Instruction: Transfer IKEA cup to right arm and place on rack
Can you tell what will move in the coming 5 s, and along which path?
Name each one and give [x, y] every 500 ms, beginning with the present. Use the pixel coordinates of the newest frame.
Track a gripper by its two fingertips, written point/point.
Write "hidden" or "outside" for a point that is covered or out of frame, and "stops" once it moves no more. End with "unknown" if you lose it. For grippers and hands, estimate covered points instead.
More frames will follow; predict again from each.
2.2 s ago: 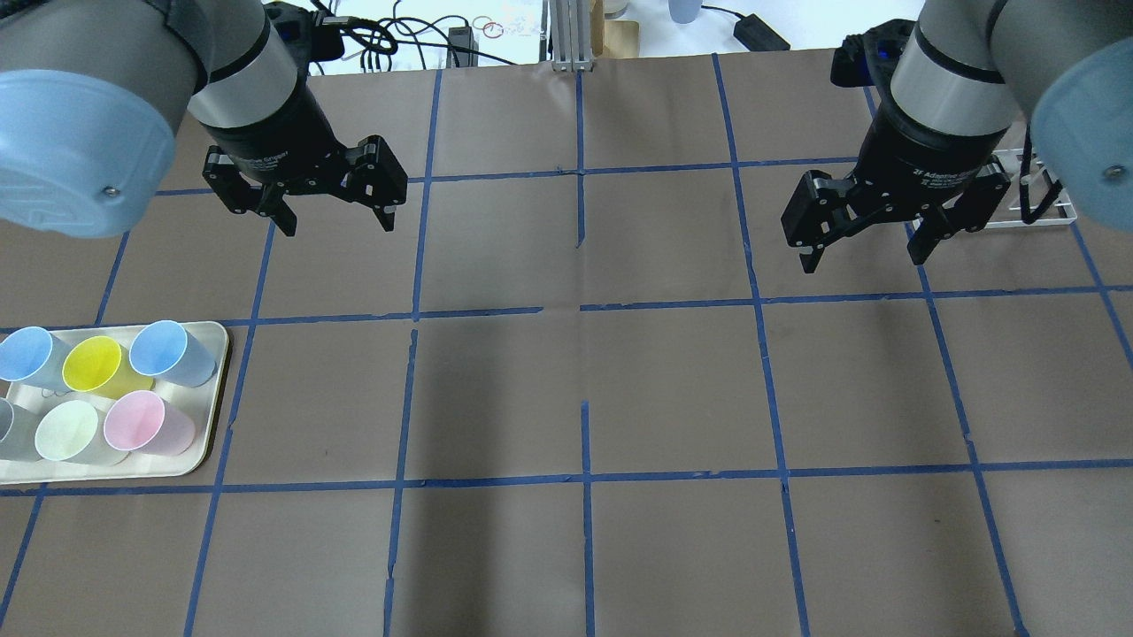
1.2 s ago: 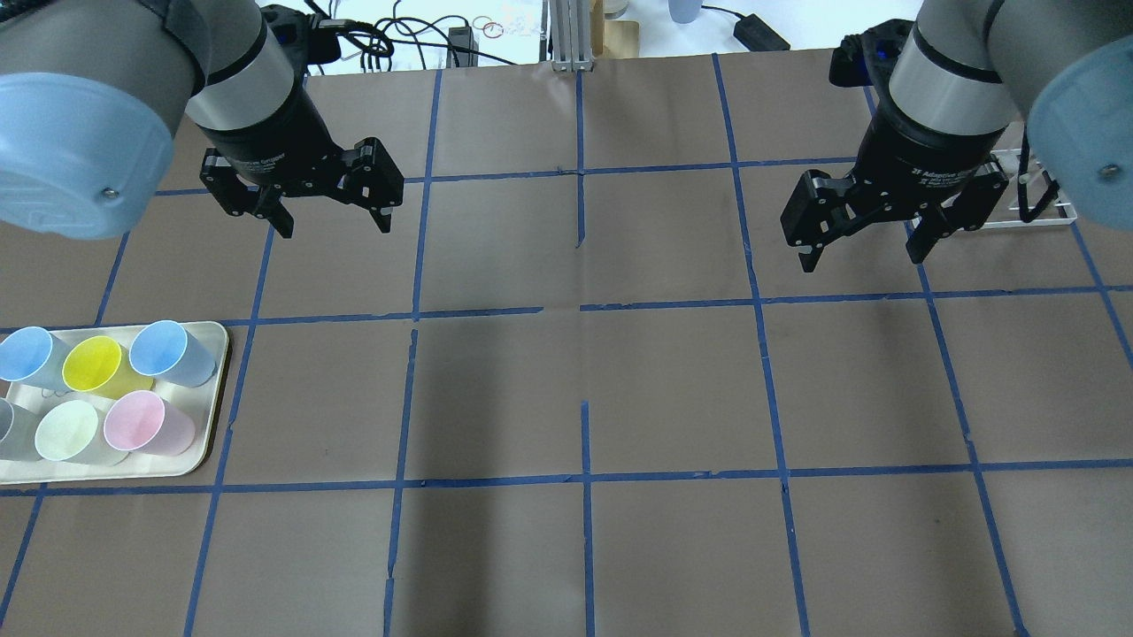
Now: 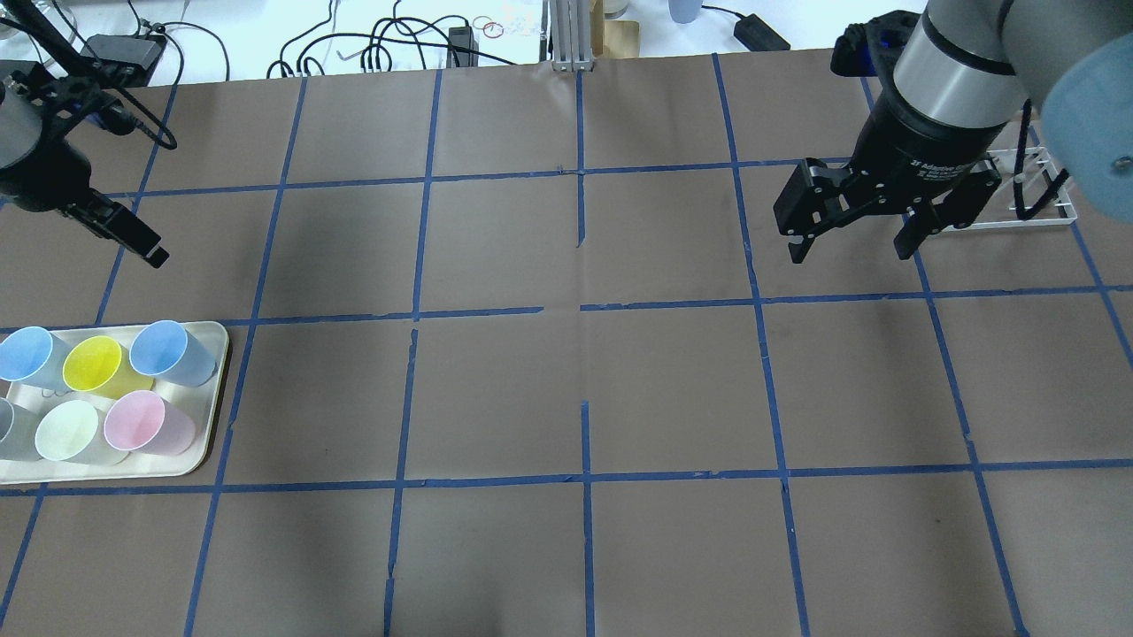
light blue cup: [172, 354] [172, 354] [172, 354] [172, 354] [175, 351] [181, 331] [263, 296] [399, 227] [515, 150] [556, 111] [565, 92]
robot's left gripper: [106, 233]/[158, 261] [111, 293]/[150, 326] [125, 313]/[162, 347] [139, 323]/[170, 351] [159, 338]/[163, 341] [161, 320]/[163, 321] [232, 296]/[233, 297] [380, 239]/[381, 238] [512, 171]/[512, 169] [543, 143]/[543, 140] [552, 126]/[552, 123]
robot's right gripper: [796, 254]/[892, 252] [695, 230]/[778, 249] [643, 197]/[717, 240] [653, 142]/[701, 213] [632, 91]/[658, 183] [613, 63]/[628, 156] [610, 50]/[621, 148] [616, 31]/[620, 134] [625, 40]/[627, 140] [656, 29]/[654, 129] [650, 37]/[647, 141]

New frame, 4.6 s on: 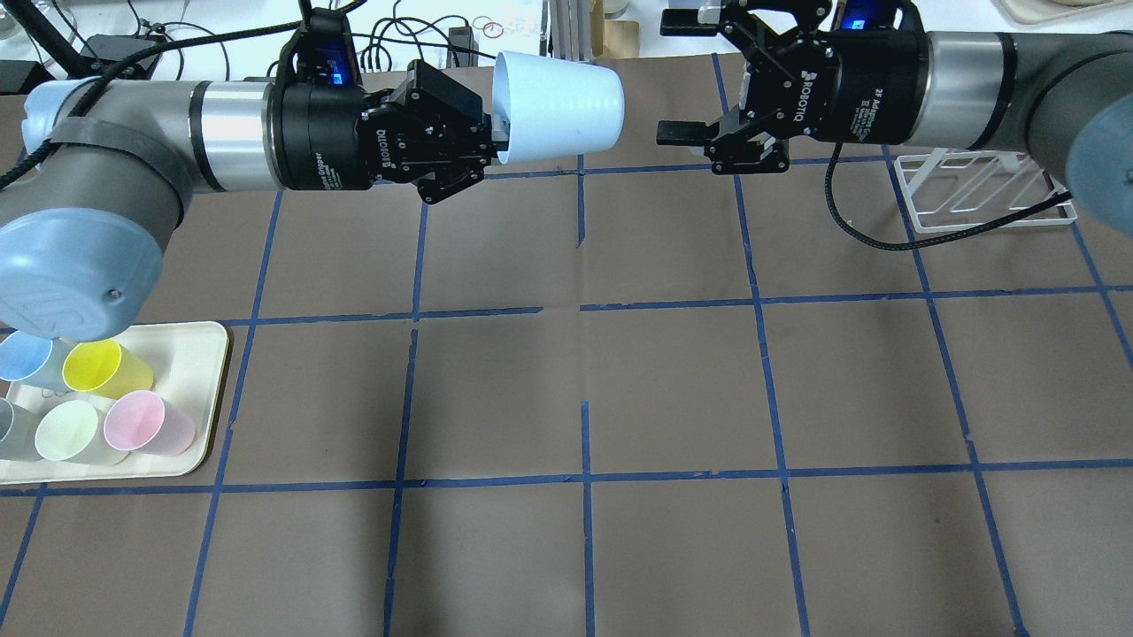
light blue cup: [558, 108] [566, 90] [583, 97] [601, 106] [600, 104] [598, 100] [637, 78] [741, 68] [880, 155] [1004, 215] [1054, 181]
robot's left gripper: [544, 141]/[544, 138] [553, 126]/[553, 123] [584, 140]/[585, 137] [587, 142]/[587, 139] [587, 143]/[588, 140] [587, 143]/[588, 139] [571, 172]/[578, 98] [545, 185]/[566, 106] [449, 219]/[509, 183] [330, 226]/[411, 213] [285, 219]/[372, 218]
robot's right gripper: [657, 29]/[655, 129] [648, 39]/[646, 143] [630, 23]/[625, 137] [626, 27]/[622, 143] [621, 39]/[618, 144] [616, 48]/[614, 132] [650, 25]/[644, 107] [766, 5]/[756, 85] [883, 121]/[906, 172] [1006, 185]/[1061, 196] [1055, 139]/[1114, 131]

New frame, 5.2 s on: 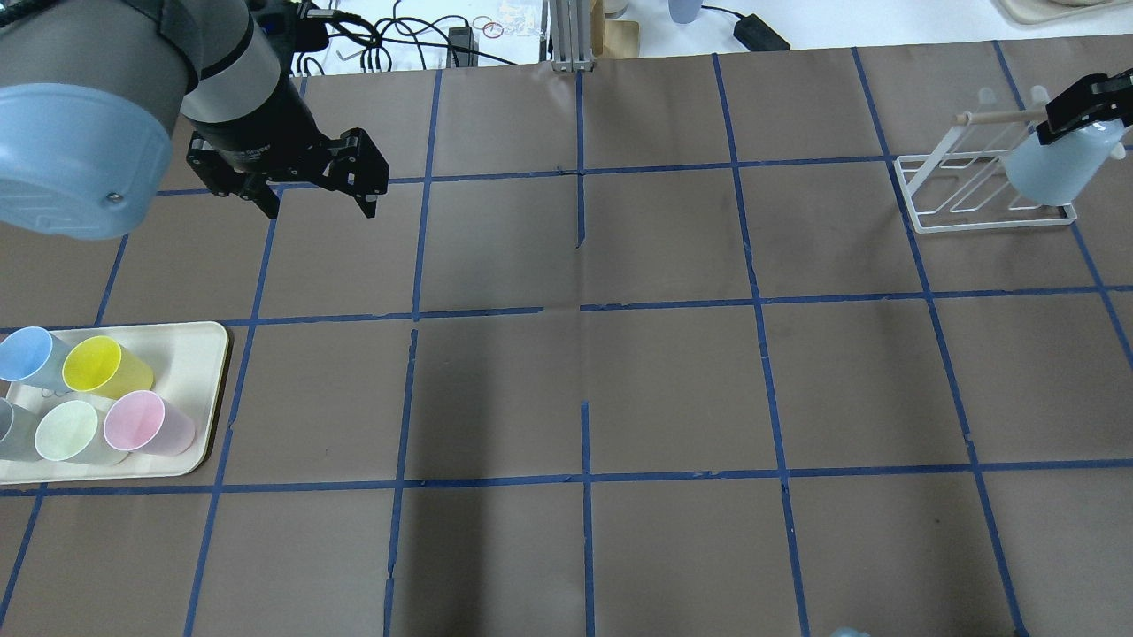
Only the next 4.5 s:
light blue cup: [1060, 161] [1046, 155] [1033, 155] [1021, 165] [1009, 176] [1001, 184] [995, 189] [995, 193] [995, 193] hidden
robot's right gripper: [1049, 130]/[1107, 122] [1034, 129]/[1087, 120] [1024, 127]/[1075, 119] [1015, 134]/[1065, 126] [1001, 149]/[1048, 143] [993, 159]/[1042, 153] [988, 162]/[1055, 153] [992, 171]/[1069, 174] [923, 198]/[1016, 200] [840, 235]/[939, 241]

